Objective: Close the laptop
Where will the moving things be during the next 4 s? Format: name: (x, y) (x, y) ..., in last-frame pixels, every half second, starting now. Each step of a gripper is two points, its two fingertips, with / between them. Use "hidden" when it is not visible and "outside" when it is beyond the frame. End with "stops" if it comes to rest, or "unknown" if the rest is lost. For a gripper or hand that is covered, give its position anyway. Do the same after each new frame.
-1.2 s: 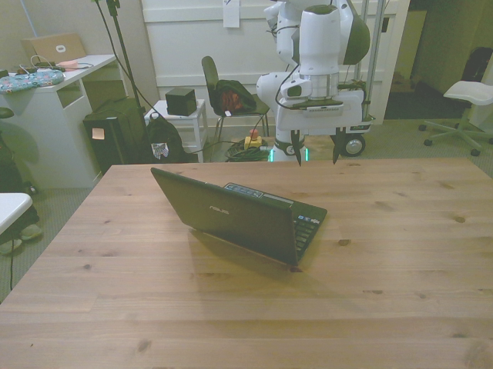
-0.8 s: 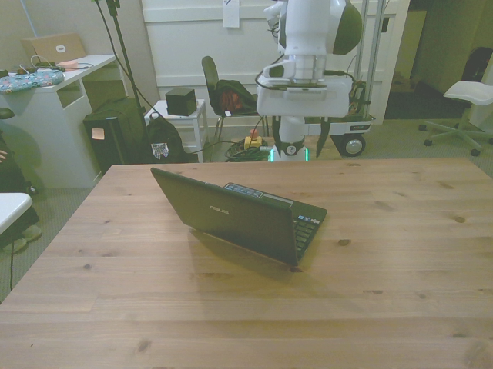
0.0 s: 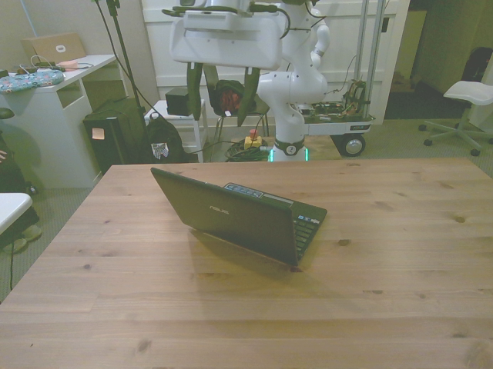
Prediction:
black ASUS laptop: (241, 217) (241, 217) (241, 217) (241, 217) (241, 217) (242, 214) (249, 207) (256, 209) (258, 214)
gripper: (196, 118)/(236, 124) (164, 155)/(201, 162) (175, 194)/(212, 202) (182, 199)/(217, 206) (186, 200)/(208, 205) (205, 199)/(216, 201) (255, 174)/(255, 174) (281, 172)/(281, 172) (281, 193)/(281, 193)

